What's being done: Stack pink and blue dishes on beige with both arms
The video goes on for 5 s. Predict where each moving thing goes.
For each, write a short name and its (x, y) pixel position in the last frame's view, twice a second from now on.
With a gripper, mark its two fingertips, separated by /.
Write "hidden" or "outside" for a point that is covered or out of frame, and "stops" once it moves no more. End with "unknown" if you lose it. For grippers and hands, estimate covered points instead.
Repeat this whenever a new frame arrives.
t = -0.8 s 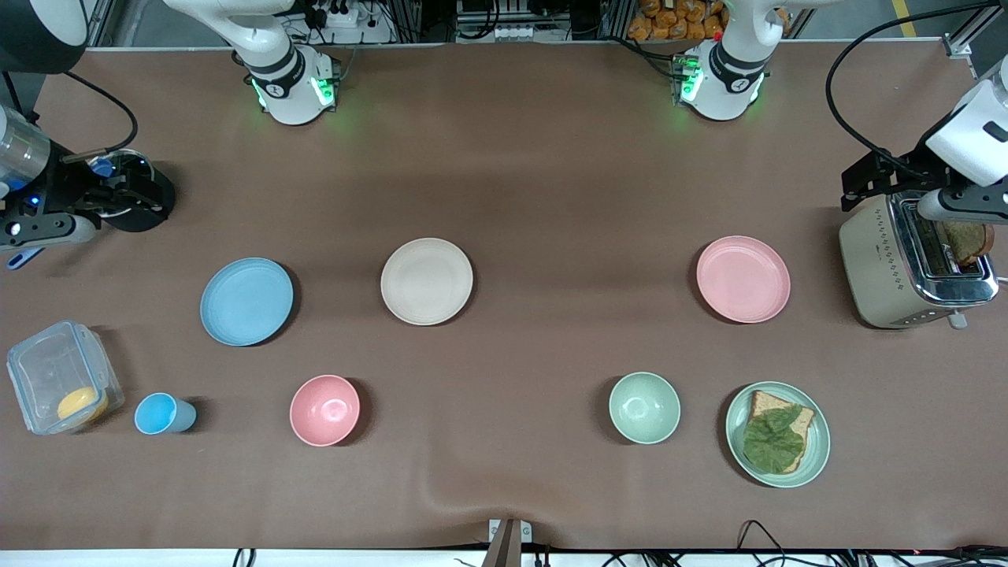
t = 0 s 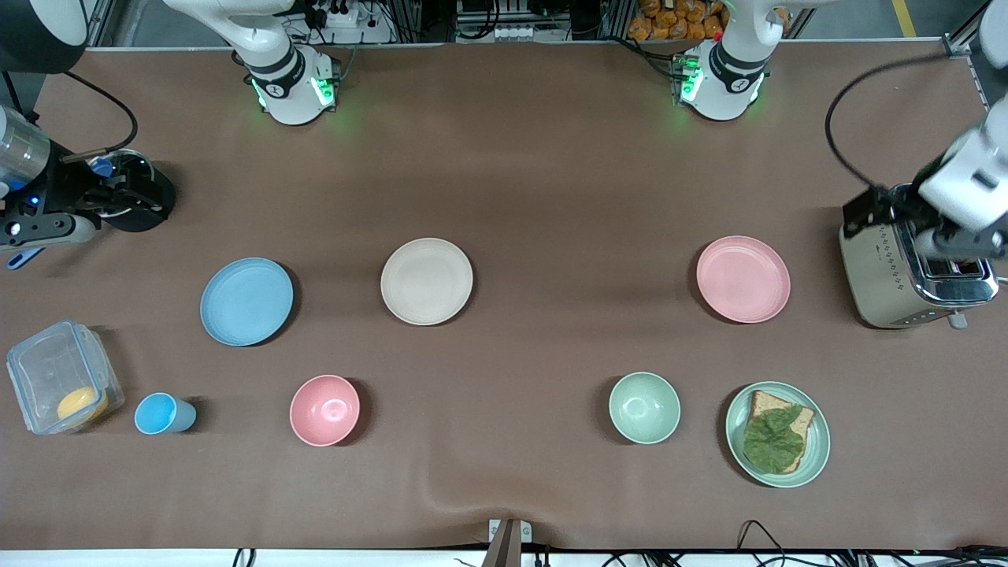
pink plate: (743, 279) (743, 279) (743, 279) (743, 279) (743, 279) (746, 282) (749, 288) (739, 296) (692, 297) (583, 276) (438, 253)
blue plate: (247, 301) (247, 301) (247, 301) (247, 301) (247, 301) (247, 301) (248, 301) (250, 302) (243, 306) (228, 307) (206, 303)
robot's left gripper: (848, 237)/(914, 240) (802, 283)/(855, 285) (782, 288)/(830, 289) (782, 288)/(827, 288) (776, 288)/(819, 287) (773, 288)/(805, 288) (789, 289)/(795, 289) (780, 295)/(783, 295) (765, 305)/(768, 305) (635, 278)/(637, 278) (479, 252)/(481, 252)
robot's right gripper: (103, 224)/(164, 214) (103, 224)/(164, 214) (102, 224)/(162, 215) (114, 236)/(172, 227) (150, 283)/(200, 276) (176, 301)/(216, 295) (189, 299)/(222, 295) (209, 299)/(213, 299) (202, 307)/(203, 307) (179, 306)/(181, 306) (157, 300)/(158, 300)

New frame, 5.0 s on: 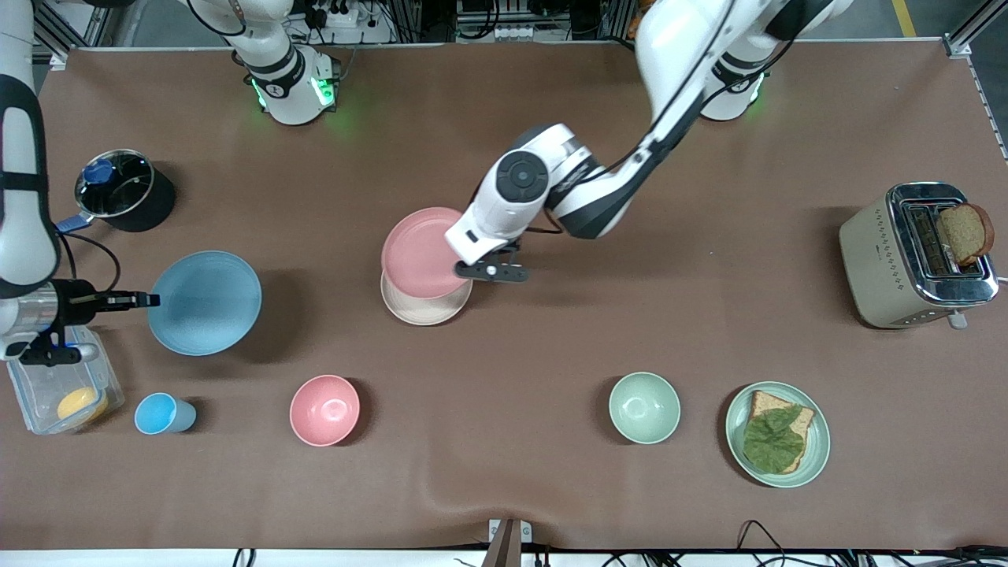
pink plate: (430, 252) (422, 270) (421, 276) (421, 279) (422, 279) (424, 279) (424, 279) (424, 279) (424, 279) hidden hidden
blue plate: (205, 302) (198, 291) (210, 284) (231, 279) (267, 281) (303, 283) (358, 277) (413, 271) (420, 270) (424, 276) (424, 277)
robot's left gripper: (475, 253)/(477, 253) (463, 271)/(465, 271) (464, 273)/(466, 273) (461, 276)/(466, 276) (442, 283)/(477, 284) (534, 290)/(585, 288) (654, 258)/(715, 263) (687, 231)/(749, 238) (712, 230)/(775, 236) (761, 223)/(829, 225) (816, 232)/(883, 227)
robot's right gripper: (156, 299)/(157, 299) (148, 287)/(149, 287) (169, 280)/(170, 280) (182, 277)/(184, 277) (190, 278)/(191, 278) (248, 288)/(250, 288) (330, 284)/(332, 283) (369, 277)/(371, 277) (378, 276)/(379, 276) (377, 282)/(380, 281) (348, 301)/(378, 292)

